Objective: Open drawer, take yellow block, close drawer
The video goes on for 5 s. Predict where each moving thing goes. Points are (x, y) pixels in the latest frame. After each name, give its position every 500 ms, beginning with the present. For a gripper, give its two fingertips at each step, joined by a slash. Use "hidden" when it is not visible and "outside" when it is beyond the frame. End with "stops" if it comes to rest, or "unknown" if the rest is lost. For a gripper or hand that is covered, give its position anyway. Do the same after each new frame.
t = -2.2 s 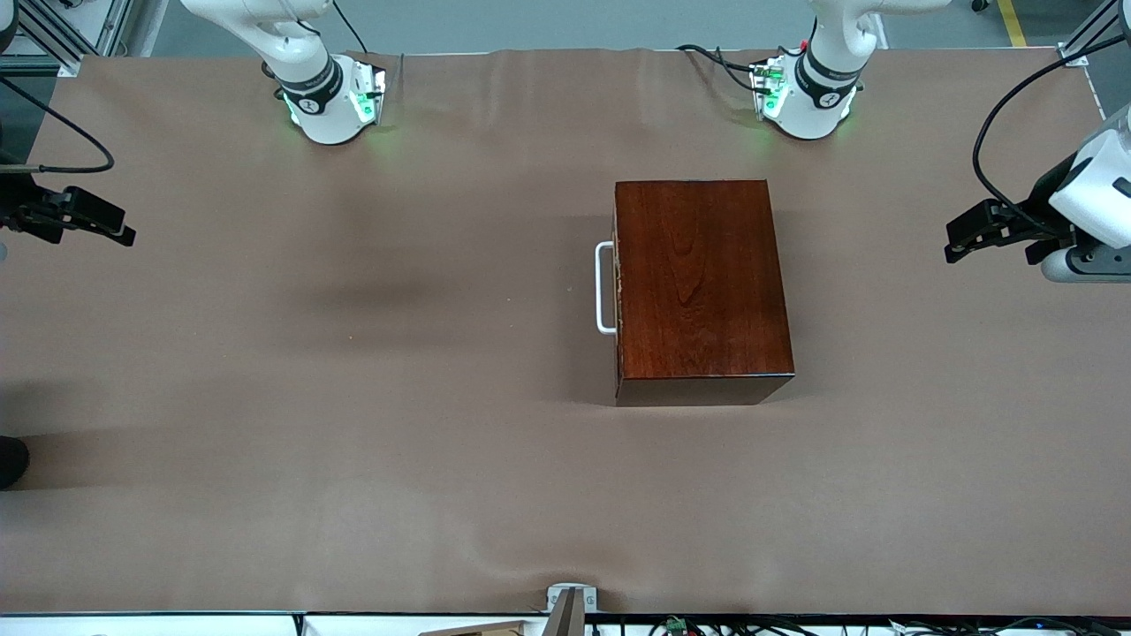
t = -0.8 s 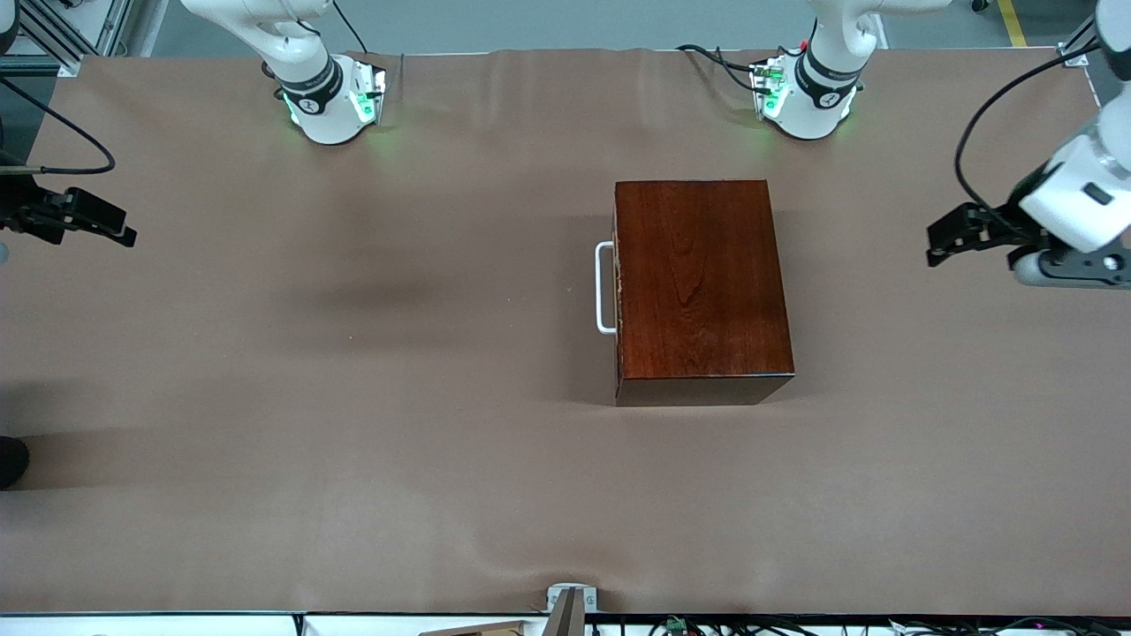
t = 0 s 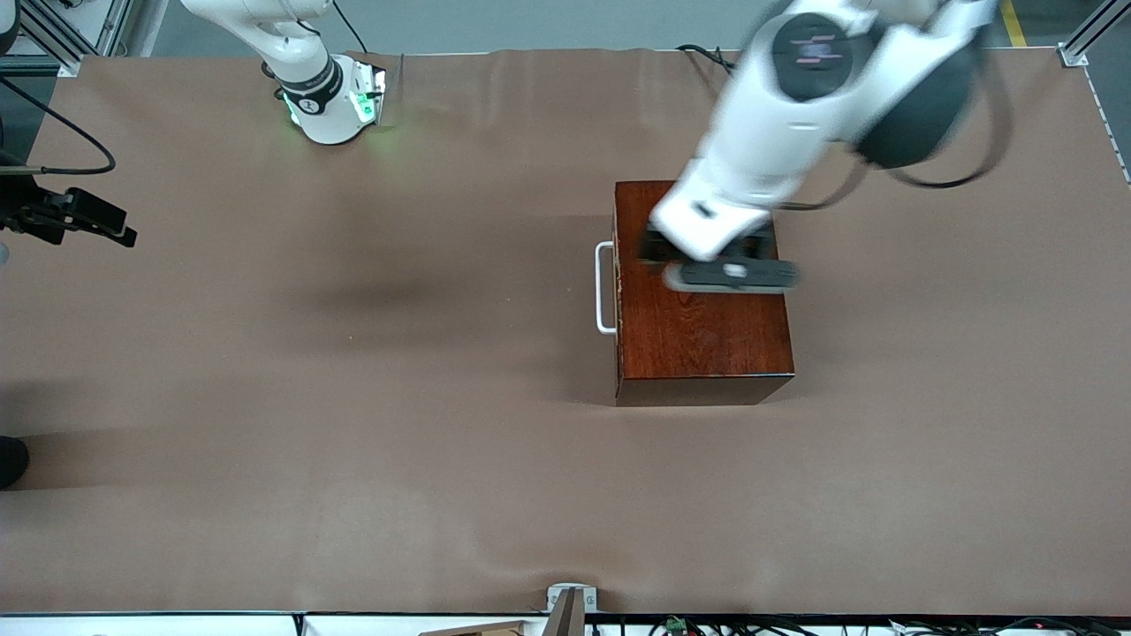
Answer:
wooden drawer with white handle: (686, 288) (686, 288) (686, 288) (686, 288) (686, 288) (686, 288) (684, 288) (664, 289) (645, 290) (633, 290) (625, 290)
robot's left gripper: (653, 270)/(720, 271) (523, 242)/(582, 240) (536, 272)/(590, 265) (544, 286)/(595, 276) (552, 294)/(601, 285) (553, 299)/(601, 291) (549, 302)/(597, 294) (529, 304)/(578, 298) (512, 301)/(561, 297) (498, 300)/(547, 297) (490, 299)/(539, 296)
robot's right gripper: (65, 238)/(132, 240) (64, 238)/(131, 240) (64, 238)/(131, 241) (61, 244)/(128, 246) (71, 253)/(137, 256) (69, 254)/(136, 256) (69, 254)/(136, 256) (69, 254)/(136, 256) (70, 254)/(136, 256) (73, 256)/(139, 258) (78, 260)/(144, 263)

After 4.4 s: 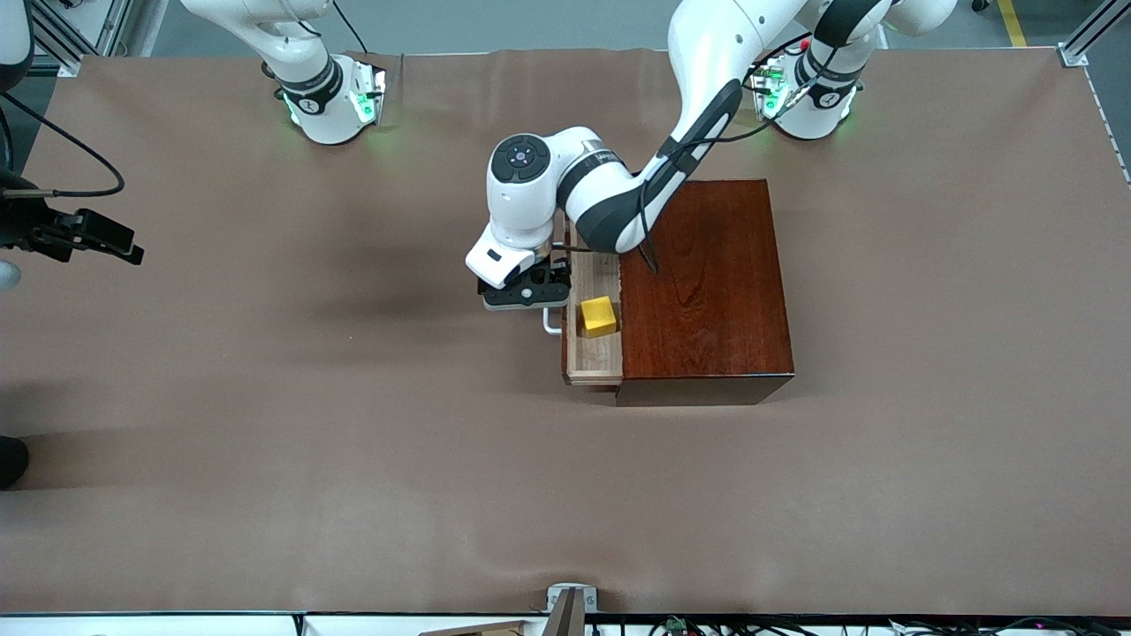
wooden drawer with white handle: (634, 290) (626, 290) (618, 290) stops
yellow block: (597, 316) (589, 315) (581, 315) stops
robot's left gripper: (499, 300)/(548, 297) (490, 299)/(540, 296) (480, 297)/(529, 296) (479, 297)/(529, 295) (475, 291)/(526, 286) (448, 249)/(504, 246) (552, 245)/(616, 238) (715, 260)/(786, 257) (867, 269)/(943, 276) (953, 275)/(1032, 281) (952, 259)/(1031, 263)
robot's right gripper: (72, 256)/(139, 258) (76, 258)/(142, 260) (92, 274)/(157, 274) (105, 279)/(171, 278) (103, 299)/(167, 300) (104, 325)/(166, 329) (169, 332)/(228, 337) (286, 303)/(337, 329) (419, 274)/(453, 318) (520, 284)/(541, 333) (556, 283)/(568, 333)

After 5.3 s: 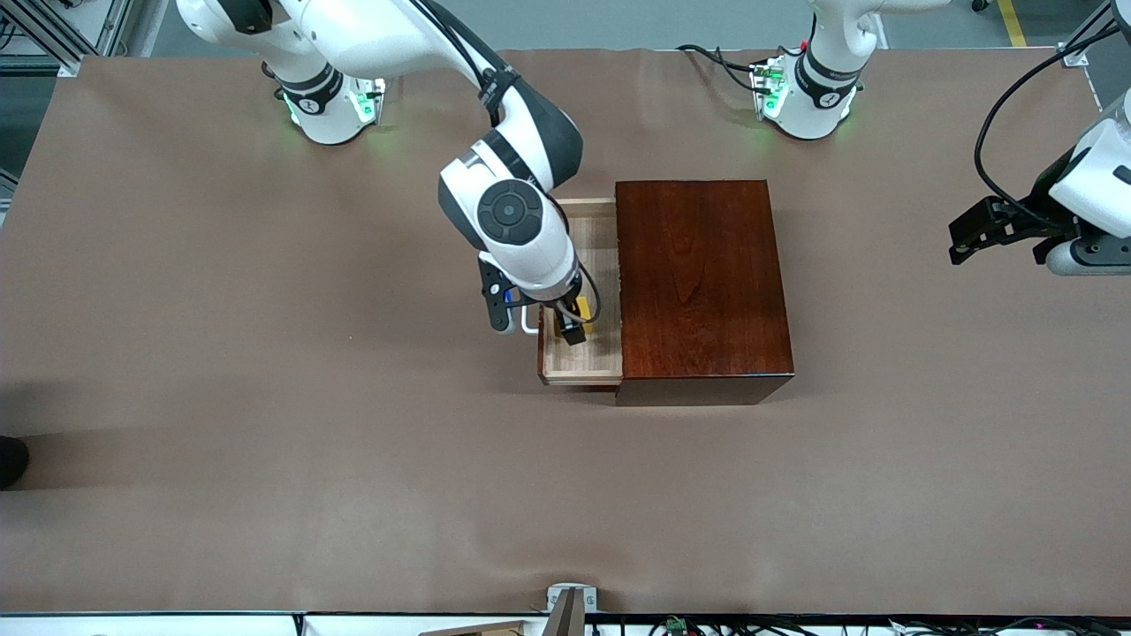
yellow block: (573, 316) (573, 316) (573, 316) (564, 306) (549, 287) (528, 271) (427, 298) (308, 345) (235, 369) (234, 386) (244, 393)
robot's left gripper: (957, 258)/(1035, 258) (960, 257)/(1040, 259) (955, 256)/(1033, 259) (947, 258)/(1022, 260) (946, 259)/(1021, 260) (946, 259)/(1020, 260) (946, 259)/(1020, 260) (937, 258)/(1011, 260) (793, 216)/(866, 238) (648, 174)/(707, 213) (527, 219)/(560, 265)
robot's right gripper: (565, 281)/(578, 330) (565, 284)/(579, 331) (570, 297)/(581, 334) (571, 305)/(579, 332) (571, 290)/(579, 320) (519, 263)/(532, 294) (417, 288)/(440, 314) (287, 343)/(315, 359) (217, 365)/(247, 368) (215, 386)/(243, 384) (230, 392)/(257, 393)

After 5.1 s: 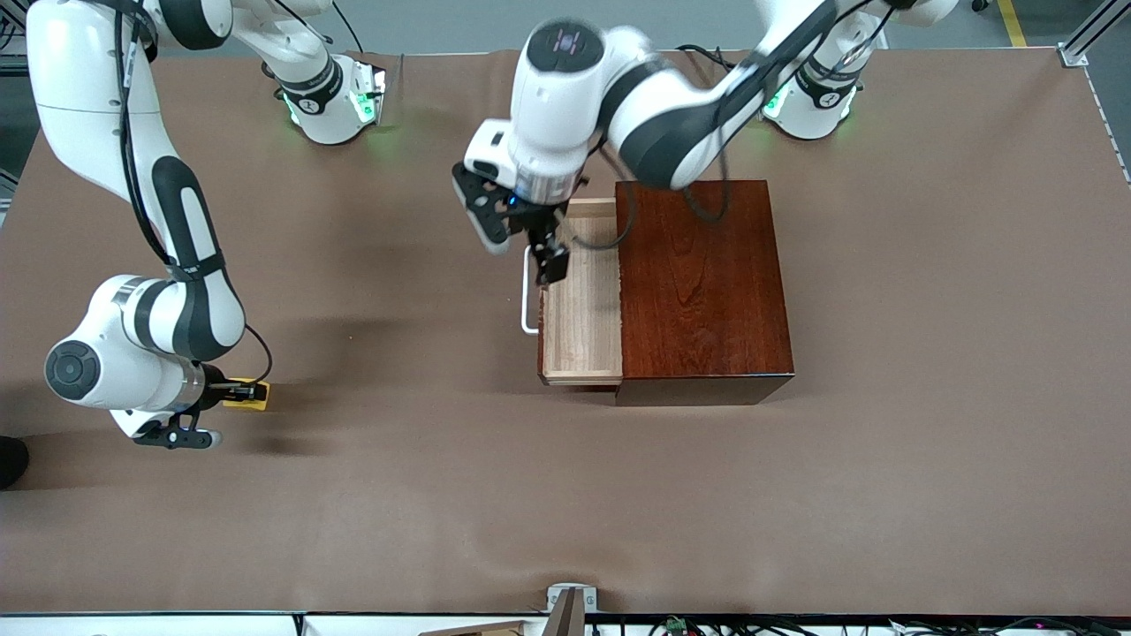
wooden drawer with white handle: (611, 290) (611, 290) (611, 290) (611, 290) (614, 290) (622, 290) (644, 290) (660, 290) (666, 290) (677, 288) (686, 288)
robot's left gripper: (515, 234)/(542, 280) (519, 260)/(525, 308) (522, 260)/(521, 306) (526, 264)/(525, 311) (533, 270)/(533, 316) (541, 266)/(541, 313) (565, 259)/(566, 306) (583, 256)/(585, 304) (587, 252)/(588, 300) (601, 252)/(601, 300) (610, 253)/(612, 300)
robot's right gripper: (233, 392)/(260, 394) (242, 389)/(269, 391) (225, 390)/(270, 394) (171, 370)/(224, 373) (121, 301)/(182, 298) (85, 247)/(151, 244) (77, 245)/(146, 244) stops

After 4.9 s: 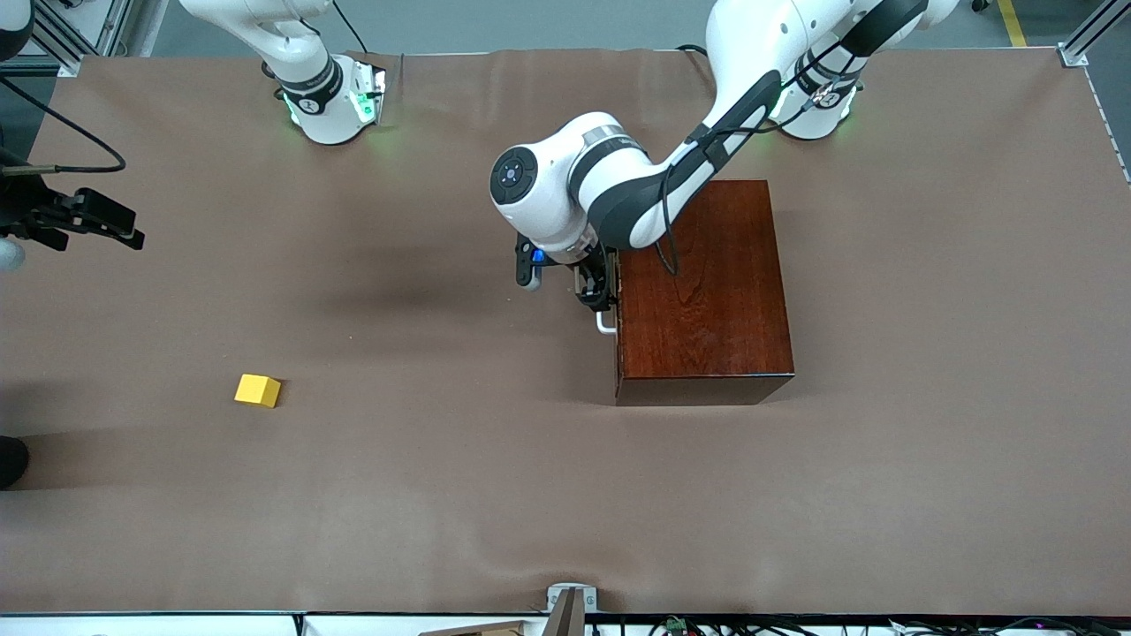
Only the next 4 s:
robot's left gripper: (610, 253)/(612, 300) (580, 261)/(587, 307) (561, 266)/(587, 308) (715, 273)/(778, 311) (883, 254)/(967, 277) (954, 227)/(1036, 239) stops

